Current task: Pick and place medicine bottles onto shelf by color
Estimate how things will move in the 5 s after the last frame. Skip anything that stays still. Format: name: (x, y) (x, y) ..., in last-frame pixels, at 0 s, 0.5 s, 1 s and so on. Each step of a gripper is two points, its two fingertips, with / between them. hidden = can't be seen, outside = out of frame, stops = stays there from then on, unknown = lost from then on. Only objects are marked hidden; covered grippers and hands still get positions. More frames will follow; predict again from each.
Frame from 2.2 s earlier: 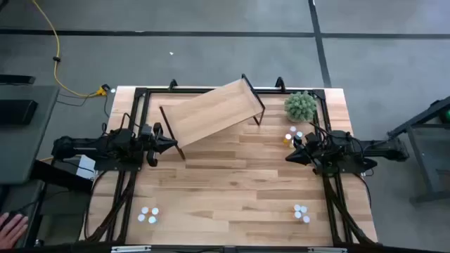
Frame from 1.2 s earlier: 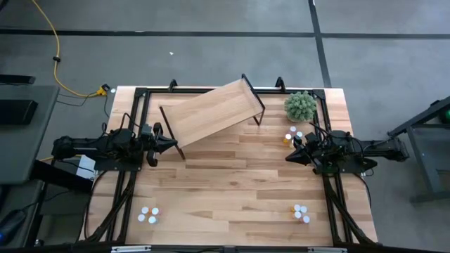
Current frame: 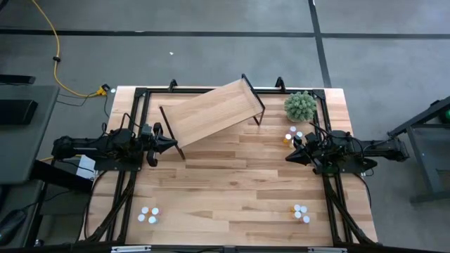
robot's left gripper: (177, 143)/(177, 143) (177, 143)/(177, 143) (177, 143)/(177, 143) (177, 143)/(177, 143) (175, 140)/(175, 140) (176, 129)/(175, 134) (166, 178)/(160, 189) (153, 207)/(149, 218) (152, 203)/(150, 214) (156, 205)/(157, 216) (155, 206)/(160, 214)

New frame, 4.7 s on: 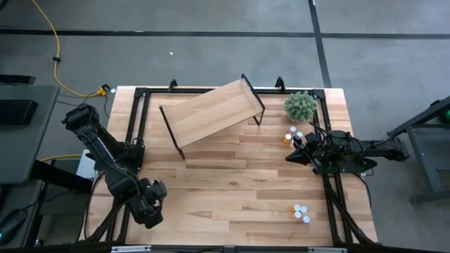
robot's left gripper: (154, 206)/(158, 215) (152, 208)/(157, 216) (153, 208)/(158, 216) (153, 208)/(157, 215) (154, 210)/(157, 214) (165, 198)/(168, 202) (176, 152)/(178, 155) (174, 111)/(177, 116) (176, 106)/(179, 110) (167, 108)/(170, 112) (167, 109)/(170, 112)

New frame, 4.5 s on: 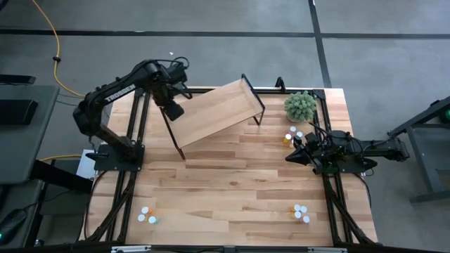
robot's left gripper: (167, 108)/(170, 112) (167, 109)/(170, 112) (167, 109)/(170, 113) (168, 107)/(171, 113) (168, 107)/(173, 114) (187, 90)/(192, 97) (189, 103)/(189, 111) (188, 118)/(187, 127) (188, 119)/(187, 128) (190, 124)/(190, 127) (183, 134)/(183, 134)
robot's right gripper: (285, 160)/(285, 160) (285, 160)/(285, 160) (285, 160)/(285, 160) (285, 160)/(285, 160) (285, 160)/(285, 160) (285, 160)/(285, 160) (285, 160)/(285, 160) (291, 131)/(291, 131) (286, 121)/(286, 121) (289, 113)/(289, 113) (285, 121)/(285, 121)

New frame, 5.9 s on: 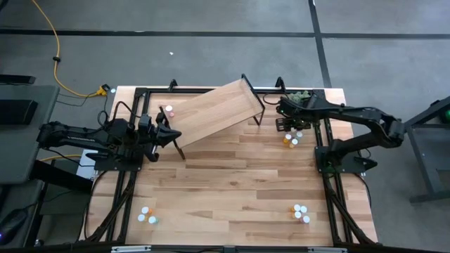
pink medicine bottle with white cap: (292, 131) (292, 131) (292, 131) hidden hidden hidden hidden hidden (212, 138) stops
robot's left gripper: (181, 134)/(181, 134) (181, 131)/(181, 131) (181, 131)/(181, 131) (181, 131)/(181, 131) (181, 130)/(181, 130) (178, 124)/(178, 124) (181, 128)/(181, 128) (195, 132)/(196, 138) (212, 133)/(213, 145) (215, 139)/(216, 149) (215, 142)/(215, 146)
robot's right gripper: (288, 128)/(298, 127) (288, 130)/(298, 131) (290, 129)/(297, 130) (292, 129)/(296, 129) (288, 118)/(292, 116) (257, 111)/(261, 107) (221, 123)/(223, 119) (217, 130)/(219, 126) (213, 137)/(214, 133) (212, 141)/(213, 136) (210, 140)/(211, 136)

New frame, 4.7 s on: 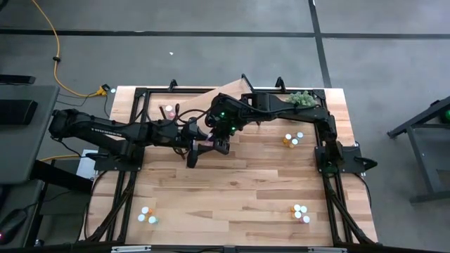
pink medicine bottle with white cap: (210, 139) (210, 139) (210, 139) (198, 132) (187, 126) (181, 125) (186, 128) (188, 128) (189, 128) stops
robot's left gripper: (215, 140)/(215, 148) (215, 142)/(215, 146) (215, 142)/(215, 146) (209, 139)/(209, 142) (192, 126)/(194, 129) (187, 125)/(189, 128) (192, 129)/(195, 132) (193, 128)/(196, 131) (195, 129)/(197, 132) (197, 128)/(199, 131) (198, 127)/(200, 130)
robot's right gripper: (210, 140)/(211, 136) (210, 140)/(211, 136) (210, 140)/(211, 135) (215, 134)/(217, 124) (218, 136)/(219, 125) (208, 139)/(209, 131) (192, 133)/(195, 124) (189, 131)/(192, 123) (187, 133)/(190, 125) stops

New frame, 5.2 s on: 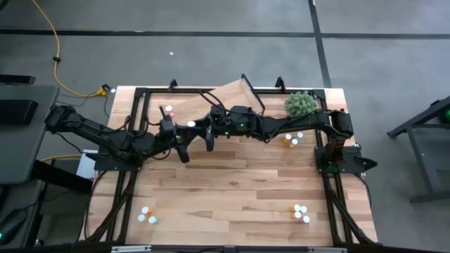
pink medicine bottle with white cap: (192, 127) (192, 127) (193, 124) (193, 120) (179, 120) (172, 117) stops
robot's left gripper: (198, 126)/(200, 130) (197, 125)/(200, 130) (188, 121)/(193, 130) (170, 121)/(171, 130) (156, 103)/(157, 113) stops
robot's right gripper: (187, 130)/(188, 126) (188, 129)/(188, 125) (189, 123)/(189, 120) (190, 121)/(191, 117) (173, 122)/(174, 119) (169, 118)/(170, 114) (169, 116)/(171, 113) (169, 117)/(171, 114) (169, 117)/(172, 112) stops

